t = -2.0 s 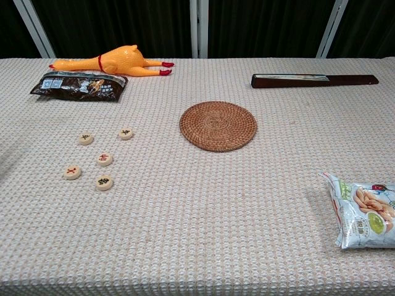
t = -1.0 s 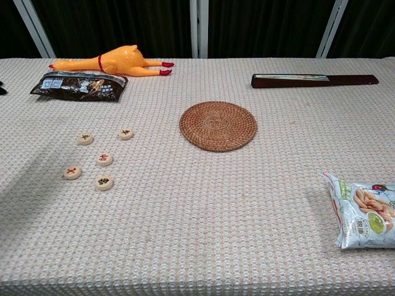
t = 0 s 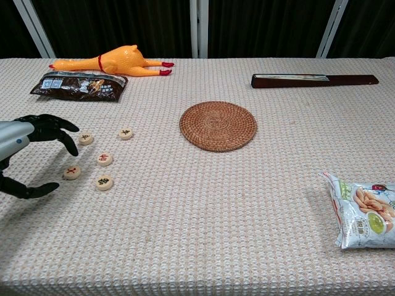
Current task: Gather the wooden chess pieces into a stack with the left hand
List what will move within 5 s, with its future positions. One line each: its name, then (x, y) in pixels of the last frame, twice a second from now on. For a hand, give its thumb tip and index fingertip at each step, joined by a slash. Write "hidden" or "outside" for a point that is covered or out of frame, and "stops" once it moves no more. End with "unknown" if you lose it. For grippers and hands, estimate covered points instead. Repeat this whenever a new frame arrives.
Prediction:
wooden chess piece with red character: (72, 173) (72, 173) (72, 173) (73, 173) (72, 155) (84, 142) (87, 136) stops
left robot hand: (59, 184)/(77, 155) (64, 179)/(77, 159) (65, 181)/(75, 165) (69, 179)/(78, 165) (68, 162)/(77, 147) (81, 147)/(88, 134) (85, 142)/(90, 129) (82, 142)/(88, 129) (81, 142)/(89, 127) (94, 140)/(104, 121) (118, 134)/(129, 115)

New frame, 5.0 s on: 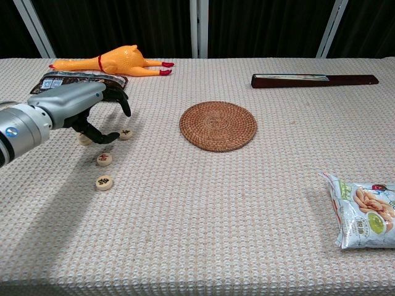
wooden chess piece with black character: (126, 134) (126, 134) (125, 134) (125, 133) (105, 124) (86, 127) (83, 131) (84, 131) (84, 131) hidden (84, 131)
left robot hand: (118, 134)/(129, 115) (119, 138)/(128, 123) (122, 140)/(128, 128) (123, 138)/(128, 127) (103, 131)/(109, 118) (83, 133)/(89, 120) (81, 138)/(87, 125) (88, 143)/(97, 128) (103, 155)/(116, 138) (109, 163)/(121, 147) (102, 164)/(112, 150)

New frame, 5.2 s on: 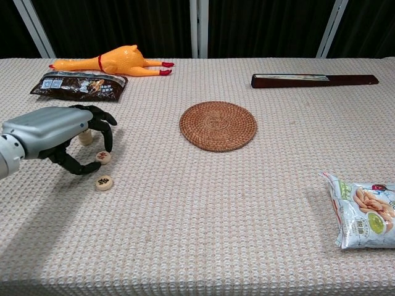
wooden chess piece with red character: (103, 158) (104, 152) (90, 126) (81, 128) (82, 128) (83, 127) (83, 127) hidden (83, 127) stops
wooden chess piece with bold black character: (104, 183) (104, 183) (104, 183) (104, 183) (104, 183) (104, 183) (104, 183) (104, 183) (104, 183) (104, 184) (95, 160)
left robot hand: (100, 164)/(109, 151) (102, 158)/(109, 146) (88, 132)/(94, 120) (80, 133)/(85, 121) (80, 134)/(85, 122) (79, 133)/(89, 116) (76, 142)/(88, 123) (88, 180)/(100, 159) (97, 194)/(110, 173) (101, 193)/(111, 178) (94, 169)/(103, 155)

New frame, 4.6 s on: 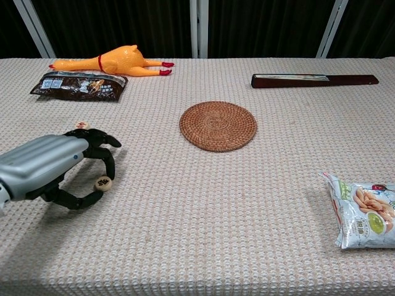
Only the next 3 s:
wooden chess piece with bold black character: (104, 184) (93, 154) (87, 124) (80, 116) (79, 119) (78, 122) (78, 123)
left robot hand: (102, 192)/(111, 179) (93, 163)/(101, 149) (88, 132)/(94, 119) (80, 123)/(86, 112) (79, 126)/(85, 115) (78, 128)/(84, 117) (78, 130)/(84, 119)

